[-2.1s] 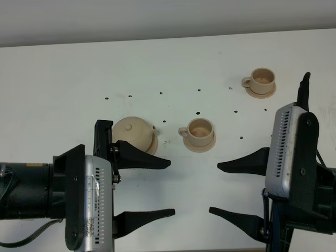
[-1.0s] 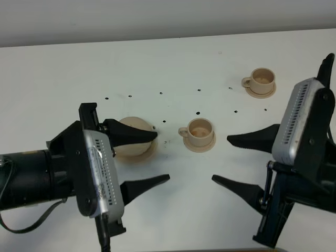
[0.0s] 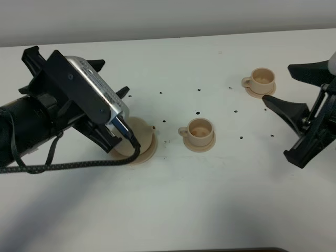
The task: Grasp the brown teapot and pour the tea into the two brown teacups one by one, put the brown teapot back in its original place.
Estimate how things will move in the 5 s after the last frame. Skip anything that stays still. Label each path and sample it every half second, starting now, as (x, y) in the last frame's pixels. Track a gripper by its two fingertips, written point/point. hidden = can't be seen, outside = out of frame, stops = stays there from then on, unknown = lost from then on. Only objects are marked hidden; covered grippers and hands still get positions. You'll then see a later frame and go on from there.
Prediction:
left gripper: (104, 62)/(129, 88) (54, 36)/(83, 53) outside outside outside outside (0, 20)/(7, 28) (0, 26)/(20, 35) (8, 33)/(36, 42) (23, 40)/(50, 50) (43, 54)/(69, 66)
right gripper: (288, 67)/(262, 98) (325, 62)/(311, 92) outside outside outside outside outside outside outside outside outside

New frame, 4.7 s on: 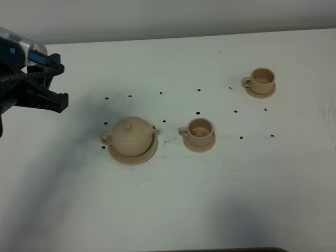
left gripper: (30, 45)/(57, 55) (53, 62)/(78, 74) (73, 78)/(97, 93) (87, 91)/(110, 106) (87, 94)/(108, 110) (80, 98)/(101, 115) (73, 108)/(93, 127) (61, 110)/(78, 132) (67, 111)/(81, 134) (70, 116)/(79, 140) (76, 117)/(85, 140)

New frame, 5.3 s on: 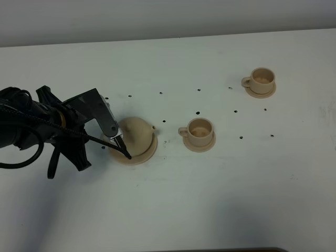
left gripper: (80, 117)/(88, 140) (86, 119)/(92, 143) (92, 118)/(96, 142) (97, 118)/(100, 140) (101, 118)/(104, 141) (106, 119)/(107, 141) (109, 124)/(110, 142) (111, 132)/(111, 140) (111, 134)/(112, 139) stops

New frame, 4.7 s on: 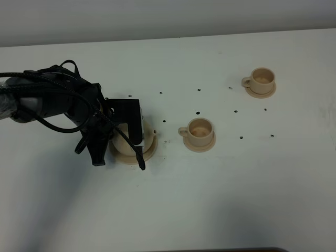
brown teapot: (131, 137) (132, 137) (134, 137) (136, 136) (138, 136) (139, 135) (140, 135) (142, 134) (143, 133) (143, 129) (144, 129)
left gripper: (112, 134)/(112, 138) (112, 134)/(113, 138) (114, 135)/(114, 139) (116, 134)/(116, 138) (117, 134)/(118, 137) (118, 134)/(119, 137) (120, 134)/(120, 137) (121, 132)/(121, 135) (122, 130)/(122, 134) (123, 127)/(123, 131) (124, 126)/(125, 130)

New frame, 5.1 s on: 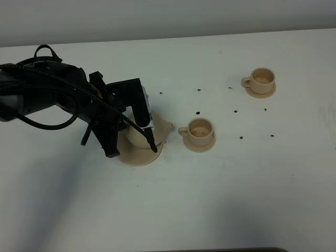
brown teapot: (144, 129) (148, 126) (153, 123) (156, 118) (153, 117) (160, 108) (162, 110) (165, 110) (168, 111) (171, 113) (169, 115)
left gripper: (124, 126)/(125, 130) (128, 124)/(128, 128) (132, 122)/(133, 125) (135, 116)/(136, 120) (132, 114)/(133, 118) (139, 106)/(140, 109) (141, 106)/(142, 109) (145, 104)/(145, 108) (148, 104)/(149, 108) (152, 106)/(152, 109) (152, 107)/(152, 111)

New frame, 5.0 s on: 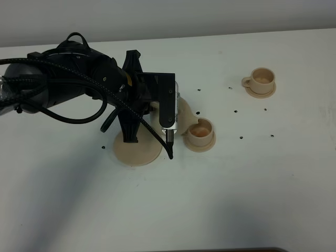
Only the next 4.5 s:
brown teapot: (170, 114) (168, 117) (165, 117) (165, 114) (164, 113) (162, 113) (164, 112) (166, 112) (168, 111) (171, 110)
left gripper: (152, 107)/(152, 111) (150, 109)/(150, 113) (146, 109)/(146, 113) (147, 107)/(147, 110) (146, 105)/(146, 109) (145, 104)/(145, 108) (147, 103)/(147, 107) (149, 102)/(149, 106) (152, 101)/(151, 104) (154, 99)/(153, 103)

